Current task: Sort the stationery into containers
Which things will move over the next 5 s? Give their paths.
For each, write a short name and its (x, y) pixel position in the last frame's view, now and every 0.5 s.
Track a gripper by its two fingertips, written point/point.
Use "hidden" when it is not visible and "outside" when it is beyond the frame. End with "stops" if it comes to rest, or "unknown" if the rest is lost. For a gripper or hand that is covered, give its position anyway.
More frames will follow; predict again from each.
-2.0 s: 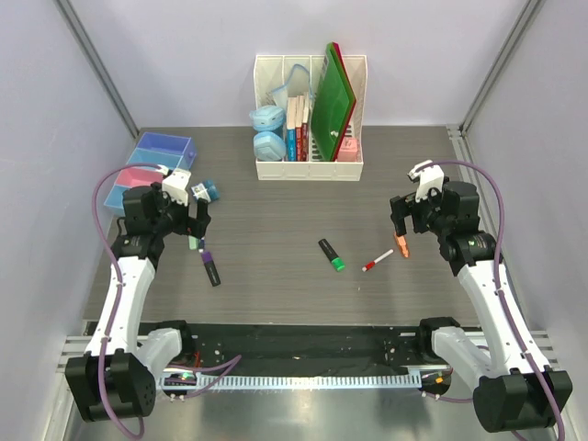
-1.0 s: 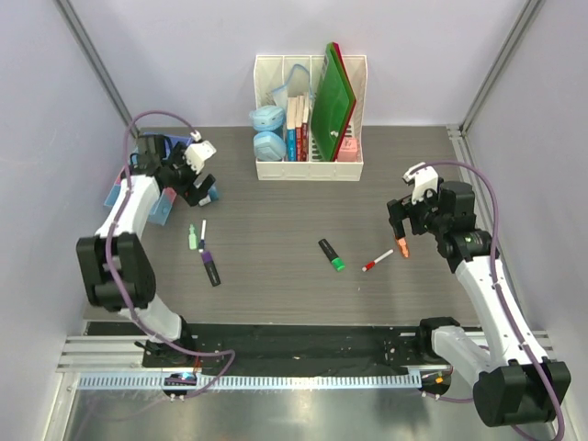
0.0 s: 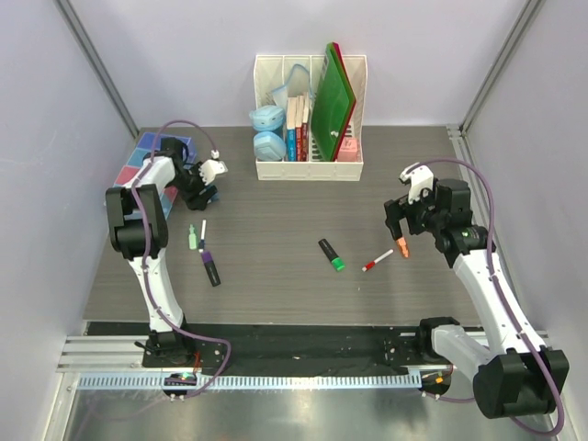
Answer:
round blue jar: (207, 194) (224, 201) (246, 206) (276, 216) (285, 222) (292, 228) stops
robot's left gripper: (198, 193)/(205, 208) (209, 198)/(216, 213) (231, 188)/(240, 205) (268, 210)/(272, 231) (283, 219)/(286, 242) (284, 219)/(288, 242) (283, 217)/(287, 240) (285, 219)/(289, 242) (287, 218)/(290, 241) stops
robot's right gripper: (387, 221)/(416, 206) (369, 218)/(391, 200) (346, 194)/(358, 184) (315, 202)/(320, 193) (302, 214)/(308, 207) (299, 218)/(305, 211) (301, 222)/(306, 214) (300, 223)/(304, 215) (299, 226)/(303, 218) stops

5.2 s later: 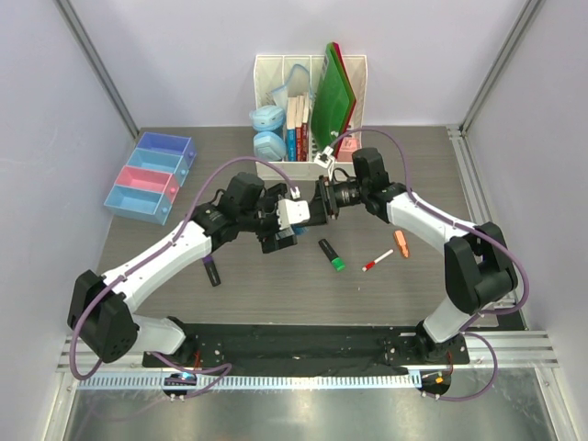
round blue jar: (293, 228) (308, 226) hidden hidden (427, 236) (425, 245) stops
robot's left gripper: (283, 208)/(290, 242) (264, 208)/(274, 241) (210, 193)/(234, 217) (164, 174)/(196, 183) (160, 162)/(191, 169) (152, 153)/(183, 160) (152, 152)/(182, 159) (141, 143)/(173, 149) (145, 144)/(174, 150) (148, 140)/(177, 148) (154, 139)/(182, 148)
robot's right gripper: (296, 224)/(300, 218) (308, 227)/(317, 218) (347, 218)/(362, 203) (407, 218)/(427, 205) (417, 241)/(437, 230) (419, 248)/(437, 238) (417, 246)/(439, 233) (420, 225)/(447, 211) (421, 217)/(450, 202) stops

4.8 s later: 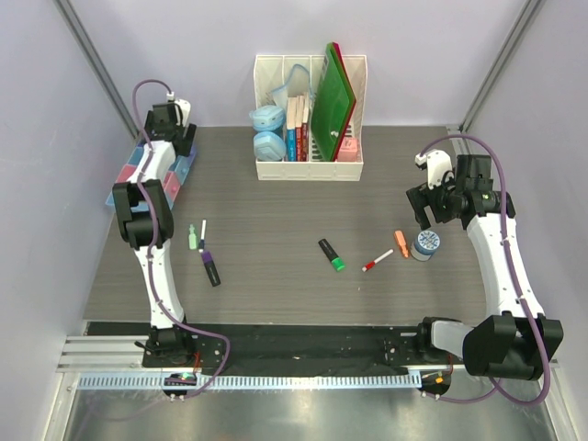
blue, pink and purple four-bin organizer: (151, 177) (154, 181) (169, 193) (171, 204) (180, 215) (196, 221) (217, 224) (236, 223) (243, 221) stops
pale green mini highlighter: (192, 237) (192, 237) (192, 237) (193, 241) (193, 248) (195, 256) (198, 262) (201, 267) stops
white marker with blue cap: (202, 236) (202, 236) (202, 236) (206, 238) (213, 243) (219, 252) (223, 258) (225, 262) stops
black highlighter with purple cap: (210, 268) (210, 268) (210, 268) (210, 268) (211, 270) (214, 275) (217, 281) (220, 286) stops
robot's left gripper: (151, 140)/(179, 148) (160, 141)/(187, 152) (181, 162)/(202, 175) (195, 182)/(211, 196) (216, 203)/(228, 218) (234, 212)/(243, 228) (257, 212)/(266, 228) (281, 212)/(288, 229) (277, 180)/(289, 200) (191, 179)/(205, 186) (174, 215)/(181, 218)
robot's right gripper: (418, 218)/(447, 204) (418, 218)/(447, 204) (419, 219)/(448, 205) (418, 221)/(447, 207) (418, 224)/(446, 209) (417, 223)/(446, 208) (417, 223)/(445, 208) (416, 223)/(445, 208) (415, 223)/(443, 208) (397, 223)/(421, 205) (354, 223)/(372, 202)

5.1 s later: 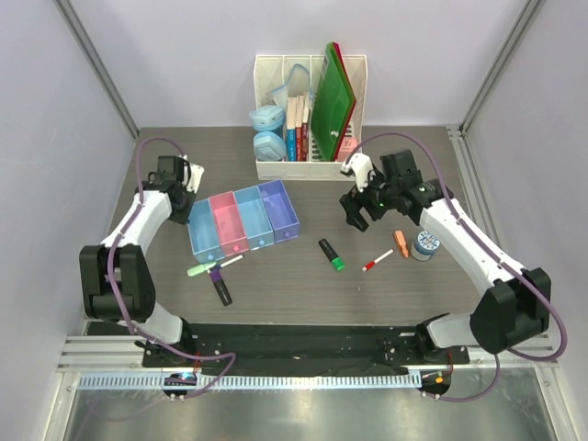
blue, pink and purple four-bin organizer: (243, 221) (243, 221) (252, 221) (261, 219) (270, 219) (279, 219) (284, 217) (290, 215) (299, 215) (303, 215) (306, 213)
robot's left gripper: (176, 219)/(181, 221) (183, 221)/(183, 221) (191, 225)/(191, 225) (203, 220)/(203, 221) (214, 221)/(214, 221) (222, 221)/(223, 221) (231, 212)/(231, 212) (236, 208)/(237, 208) (241, 208)/(241, 209) (247, 211)/(248, 212) (249, 203)/(250, 204)
robot's right gripper: (348, 221)/(365, 200) (332, 218)/(349, 199) (314, 209)/(331, 191) (328, 206)/(331, 204) (331, 203)/(332, 203) (331, 207)/(332, 207) (338, 204)/(338, 204) (343, 202)/(344, 202) (336, 192)/(336, 191) (333, 197)/(333, 196) (334, 191)/(335, 191)

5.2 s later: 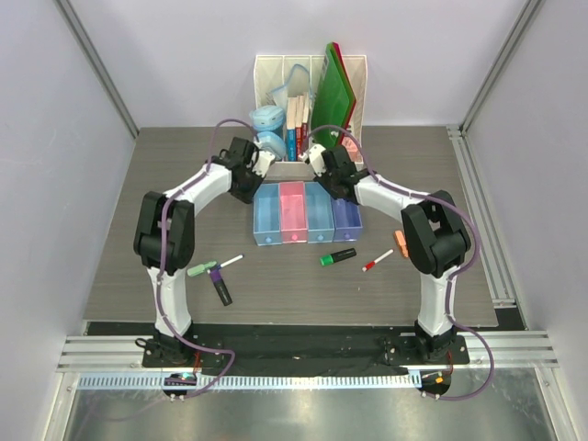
blue, pink and purple four-bin organizer: (307, 212) (316, 208) (318, 207) (315, 211) (313, 213) (314, 213) (315, 211) (315, 208) stops
robot's left gripper: (250, 201)/(252, 202) (257, 196)/(258, 197) (258, 187)/(259, 188) (258, 179)/(259, 180) (273, 196)/(273, 196) (277, 211)/(277, 211) (272, 202)/(273, 202) (276, 186)/(276, 186) (276, 186)/(276, 186) (255, 177)/(270, 194) (210, 220)/(230, 244)
robot's right gripper: (334, 187)/(334, 187) (337, 178)/(338, 177) (338, 177)/(339, 176) (334, 184)/(334, 183) (334, 186)/(335, 185) (334, 186)/(334, 185) (338, 186)/(339, 186) (343, 188)/(343, 187) (343, 188)/(343, 187) (335, 188)/(348, 175) (362, 228)/(380, 206)

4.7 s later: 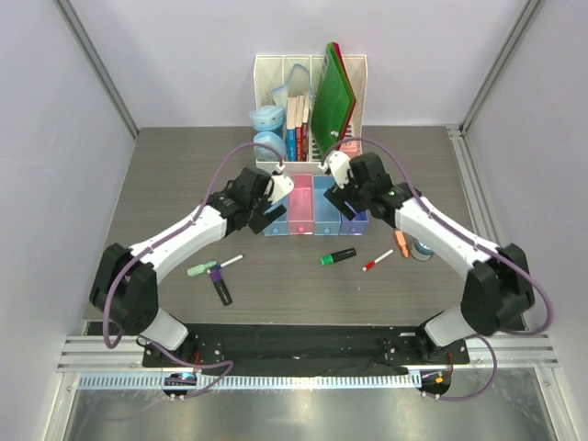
pale green mini highlighter: (201, 268) (201, 268) (201, 268) (202, 266) (202, 265) (204, 264) (243, 218) (278, 198) (277, 198) (272, 203) (270, 204)
robot's left gripper: (237, 192)/(258, 217) (202, 237)/(221, 260) (192, 240)/(210, 264) (194, 255)/(206, 280) (196, 262)/(202, 274) (200, 266)/(201, 268) (240, 217)/(242, 220) (280, 200)/(283, 201) (277, 189)/(284, 192) (273, 191)/(286, 196) (268, 175)/(282, 185)
robot's right gripper: (344, 206)/(362, 186) (372, 240)/(391, 219) (381, 239)/(401, 219) (381, 239)/(401, 220) (380, 238)/(401, 219) (380, 236)/(401, 218) (378, 232)/(400, 215) (378, 231)/(400, 214) (376, 235)/(397, 217) (378, 243)/(398, 227) (386, 242)/(407, 230)

